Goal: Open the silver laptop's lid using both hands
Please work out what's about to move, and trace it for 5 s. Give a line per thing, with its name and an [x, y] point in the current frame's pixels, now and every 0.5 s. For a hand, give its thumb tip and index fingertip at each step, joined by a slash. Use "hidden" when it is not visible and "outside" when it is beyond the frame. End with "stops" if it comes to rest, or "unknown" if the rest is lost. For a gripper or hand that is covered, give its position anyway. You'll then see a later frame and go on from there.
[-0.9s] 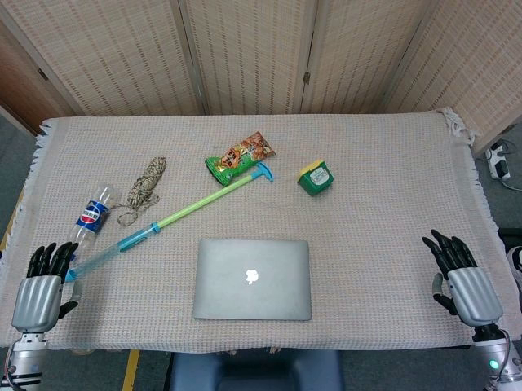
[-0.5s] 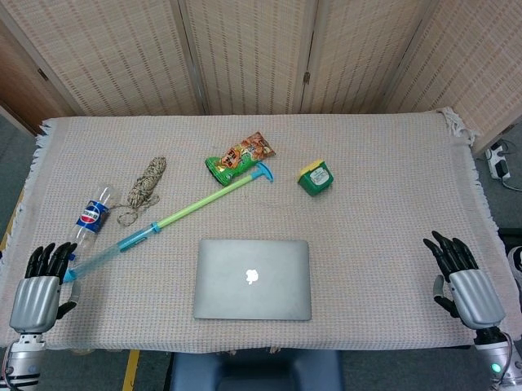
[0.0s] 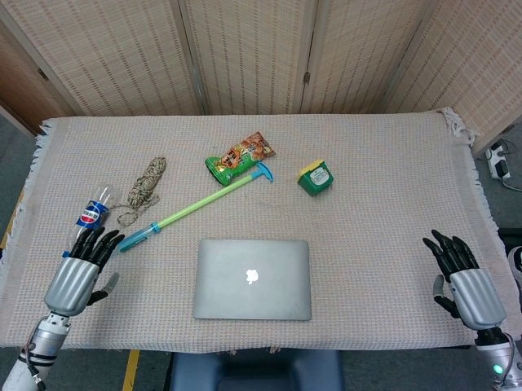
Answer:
silver laptop: [253, 279] [253, 279] [253, 279] [253, 279] [253, 279] [252, 277] [253, 269] [252, 255] [251, 246] [250, 243] [250, 240]
left robot hand: [117, 274]/[124, 235] [179, 298]/[201, 264] [227, 317]/[259, 287] [246, 323]/[280, 296] [255, 323]/[287, 295] [256, 318]/[285, 289] [257, 309]/[281, 283] [258, 288]/[278, 268] [257, 269]/[277, 248] [256, 261]/[276, 238] [255, 259]/[276, 234]
right robot hand: [440, 275]/[423, 239] [438, 275]/[420, 239] [436, 276]/[419, 240] [436, 277]/[419, 241] [437, 277]/[420, 242] [437, 279]/[420, 243] [434, 281]/[417, 245] [414, 292]/[392, 260] [384, 305]/[357, 279] [348, 305]/[319, 283] [312, 296]/[285, 278]

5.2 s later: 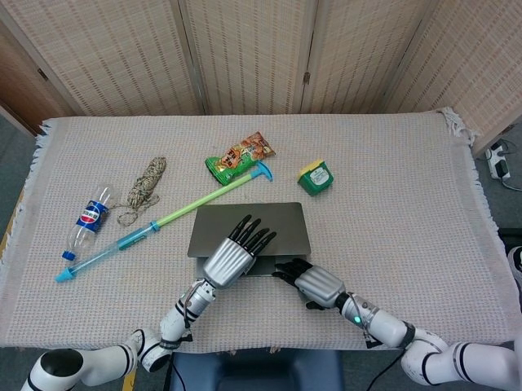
silver laptop: [250, 239] [246, 235] [246, 231] [246, 228] [245, 225] [244, 221] [243, 213] [243, 204] [243, 201] [244, 205] [245, 205]
blue and green water squirter: [162, 222] [160, 215] [159, 210] [158, 207] stops
green and orange snack bag: [240, 158] [239, 156] [239, 156] [238, 153] [237, 150] [235, 148] [233, 146] stops
clear Pepsi bottle: [91, 220] [86, 217] [79, 214] stops
left robot hand: [255, 258]/[276, 234] [254, 254]/[274, 230] [251, 246]/[271, 219] [246, 228]/[263, 197] [242, 205]/[255, 169] [240, 189]/[249, 149] [228, 168]/[229, 127] [208, 154]/[202, 115] [192, 152]/[181, 112] [180, 166]/[174, 125] [154, 196]/[152, 152]
right robot hand: [299, 291]/[272, 275] [293, 288]/[268, 273] [291, 286]/[266, 270] [290, 284]/[266, 268] [289, 283]/[265, 266] [287, 281]/[264, 264] [286, 279]/[263, 262] [286, 279]/[262, 261] [286, 279]/[262, 261] [288, 279]/[263, 260] [321, 266]/[295, 240]

